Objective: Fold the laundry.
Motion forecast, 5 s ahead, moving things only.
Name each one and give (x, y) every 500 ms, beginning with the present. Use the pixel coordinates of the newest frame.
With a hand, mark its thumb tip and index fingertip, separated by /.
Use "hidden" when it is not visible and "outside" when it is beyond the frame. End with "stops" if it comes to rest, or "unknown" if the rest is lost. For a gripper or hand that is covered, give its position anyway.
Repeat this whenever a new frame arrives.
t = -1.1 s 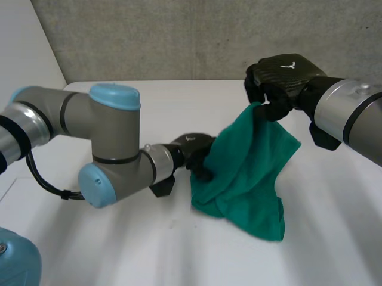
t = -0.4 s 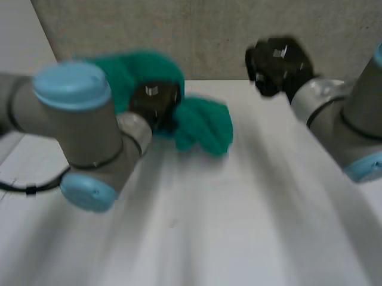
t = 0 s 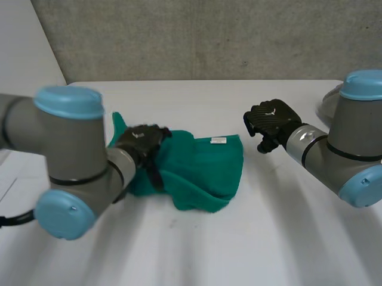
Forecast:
green towel: (174, 166) (173, 166) (165, 152) (135, 94) (132, 69) (169, 41) (206, 13) (189, 119) (187, 141) (192, 137) (203, 134)
left black-gloved robot hand: (160, 188)/(169, 135) (111, 184)/(127, 156) (107, 142)/(118, 128) (81, 25)/(91, 15) outside outside (84, 13)/(91, 5) (98, 140)/(107, 122) (100, 162)/(111, 139) (93, 152)/(104, 135) (79, 137)/(83, 125)
right black-gloved robot hand: (261, 150)/(251, 134) (268, 172)/(250, 149) (264, 183)/(246, 153) (232, 183)/(219, 139) (229, 127)/(224, 110) (267, 70)/(262, 58) (306, 13)/(300, 6) (275, 128)/(265, 114) (270, 157)/(260, 140) (284, 157)/(279, 133) (312, 145)/(303, 136)

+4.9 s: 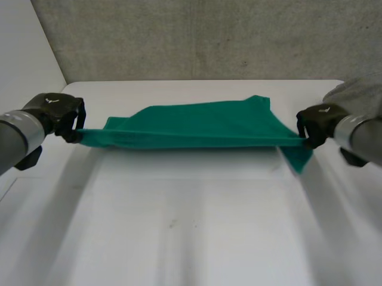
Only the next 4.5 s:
green towel: (199, 127) (219, 160) (197, 35) (192, 93) (196, 128) (197, 130) (197, 130) (200, 137) (203, 147) (206, 156)
left black-gloved robot hand: (76, 139)/(80, 127) (88, 131)/(93, 119) outside (80, 114)/(82, 105) (80, 126)/(83, 116) (85, 118)/(88, 108) (86, 118)/(88, 108) (80, 140)/(85, 130) (73, 166)/(80, 156) (67, 193)/(75, 183)
right black-gloved robot hand: (307, 145)/(302, 136) (331, 148)/(307, 136) outside (291, 130)/(285, 120) (302, 153)/(293, 134) (294, 163)/(282, 141) (292, 153)/(281, 142) (303, 159)/(291, 150) (317, 170)/(302, 161) (331, 182)/(313, 172)

